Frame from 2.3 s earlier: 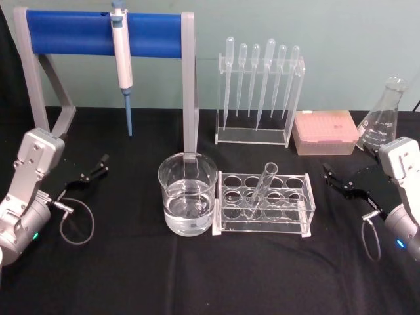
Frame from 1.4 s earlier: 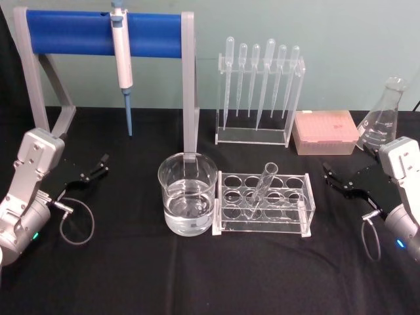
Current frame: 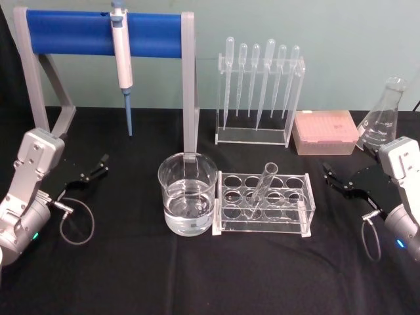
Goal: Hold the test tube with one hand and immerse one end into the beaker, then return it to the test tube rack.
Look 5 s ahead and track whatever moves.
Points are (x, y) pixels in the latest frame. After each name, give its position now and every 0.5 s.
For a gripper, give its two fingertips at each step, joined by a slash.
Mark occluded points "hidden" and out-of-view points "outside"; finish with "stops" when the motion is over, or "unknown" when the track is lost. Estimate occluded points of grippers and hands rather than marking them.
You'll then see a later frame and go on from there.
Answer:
clear glass test tube: (261, 192) (261, 192) (261, 192) (261, 192) (261, 192) (261, 192) (261, 191) (263, 184) (269, 165) (273, 140) (274, 129)
robot's right gripper: (327, 169)/(364, 149) (319, 155)/(357, 132) (297, 187)/(331, 158) (275, 210)/(302, 177) (250, 203)/(275, 168) (248, 201)/(272, 168) (253, 193)/(266, 175) (259, 188)/(265, 180) (268, 161)/(274, 153) (273, 133)/(277, 125) (273, 120)/(277, 112)

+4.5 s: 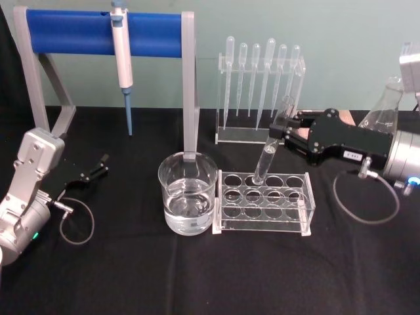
clear glass test tube: (273, 140) (274, 129) (273, 124) stops
robot's right gripper: (273, 133)/(277, 125) (273, 120)/(277, 112) (272, 114)/(276, 106) stops

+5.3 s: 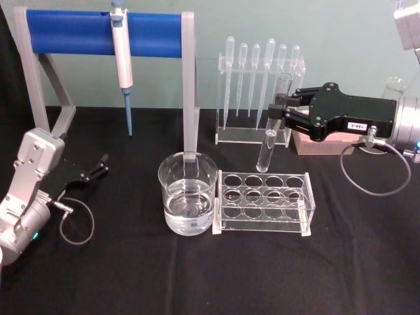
clear glass test tube: (273, 123) (273, 123) (273, 123) (273, 123) (273, 123) (273, 123) (243, 106) (207, 112) (197, 150) (194, 164) (193, 170)
robot's right gripper: (273, 113)/(276, 105) (273, 113)/(276, 105) (273, 113)/(276, 105) (273, 113)/(276, 105) (273, 113)/(276, 105) (273, 113)/(276, 105) (241, 95)/(244, 87) (203, 99)/(205, 91) (194, 143)/(196, 135) (190, 166)/(192, 158) (189, 170)/(191, 162)

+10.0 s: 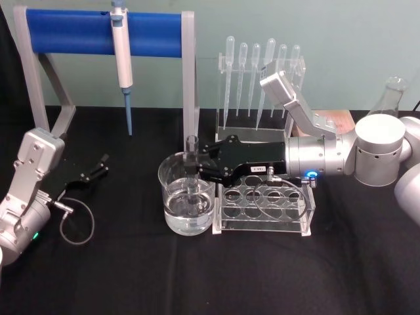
clear glass test tube: (192, 176) (192, 176) (192, 176) (192, 176) (192, 176) (192, 176) (191, 172) (213, 158) (241, 142) (265, 133) (270, 148)
robot's right gripper: (189, 170)/(191, 162) (189, 170)/(191, 162) (189, 170)/(191, 162) (189, 170)/(191, 162) (189, 170)/(191, 162) (189, 170)/(191, 162) (189, 170)/(191, 162) (193, 127)/(194, 118) (230, 93)/(232, 83) (266, 128)/(270, 118) (270, 141)/(274, 132)

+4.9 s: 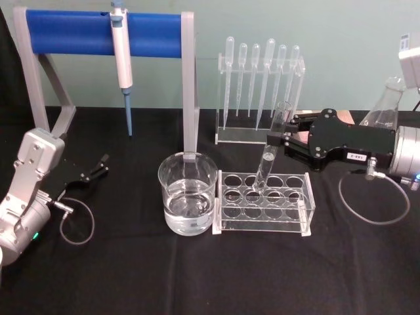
clear glass test tube: (271, 147) (267, 152) (264, 161) (262, 171) (261, 177) (261, 181) (262, 183) (261, 186) (257, 191) stops
robot's right gripper: (271, 140)/(274, 131) (267, 145)/(270, 136) (264, 153)/(267, 145) (260, 163)/(263, 155) (258, 171)/(262, 163) (259, 173)/(262, 165) (258, 174)/(262, 164) (253, 175)/(265, 149) (274, 126)/(299, 93) (325, 110)/(364, 95) (349, 134)/(391, 123)

